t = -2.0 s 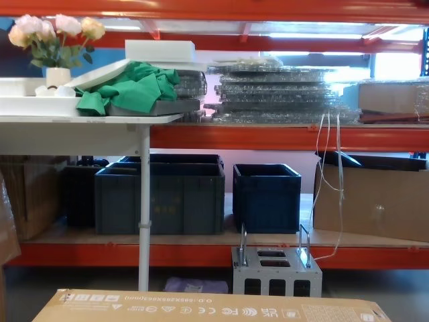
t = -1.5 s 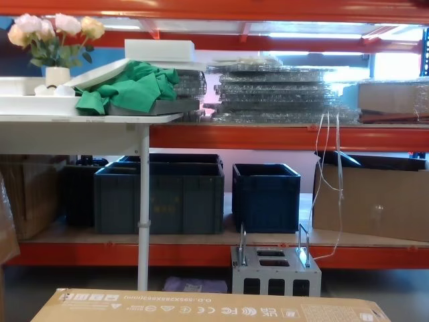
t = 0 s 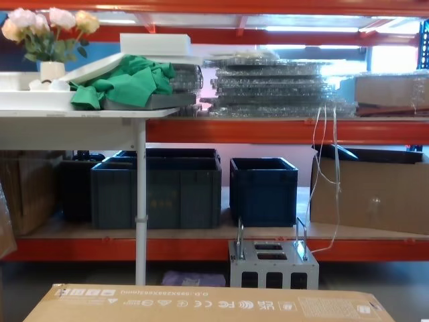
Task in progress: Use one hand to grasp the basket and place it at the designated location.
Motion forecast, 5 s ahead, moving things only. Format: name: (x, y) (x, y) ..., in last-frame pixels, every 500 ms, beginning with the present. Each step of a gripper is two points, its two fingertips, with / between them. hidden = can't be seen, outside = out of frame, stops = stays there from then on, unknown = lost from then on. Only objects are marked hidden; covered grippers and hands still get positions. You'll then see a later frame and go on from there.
clear plastic basket with dark red handle: hidden hidden hidden hidden hidden (422, 211) (406, 236) (390, 256) (378, 261) (350, 272) (332, 283)
black two-finger gripper: outside outside outside outside outside outside outside outside outside (422, 290)/(428, 299) (398, 306)/(404, 316)

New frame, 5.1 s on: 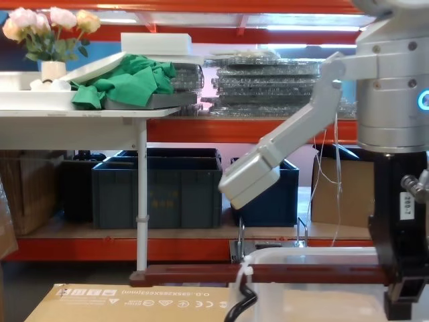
clear plastic basket with dark red handle: (328, 285) (316, 290) (306, 297) (299, 306) (301, 309) (302, 309) (301, 308) stops
black two-finger gripper: (393, 309)/(399, 319) (372, 318)/(377, 321) (358, 321)/(365, 321) (351, 321)/(358, 321) (347, 321)/(356, 321) (347, 321)/(357, 321) (349, 321)/(363, 321) (354, 321)/(371, 321) (358, 321)/(380, 321) (362, 293)/(379, 321) (368, 256)/(380, 305)

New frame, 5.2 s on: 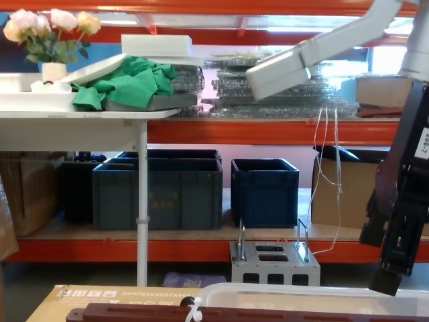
black two-finger gripper: (371, 245)/(382, 293) (370, 243)/(381, 291) (363, 255)/(380, 310) (355, 272)/(378, 321) (349, 288)/(375, 321) (348, 284)/(369, 321) (353, 304)/(377, 321) (354, 321)/(378, 321) (353, 321)/(369, 321) (356, 321)/(365, 321) (359, 321)/(366, 321)

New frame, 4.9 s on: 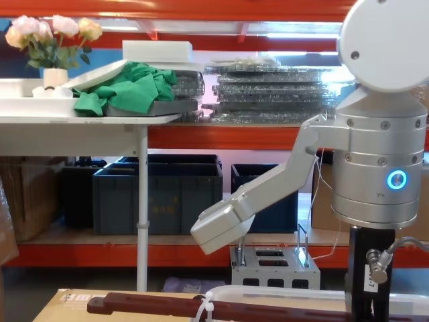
clear plastic basket with dark red handle: (303, 306) (302, 306) (305, 300) (311, 291) (318, 281) (331, 271) (345, 261) (362, 252) (392, 239) (416, 225) hidden
black two-finger gripper: (358, 321)/(365, 321) (361, 321)/(368, 321) (367, 319)/(373, 321) (373, 315)/(378, 321) (379, 311)/(382, 320) outside outside outside outside outside outside

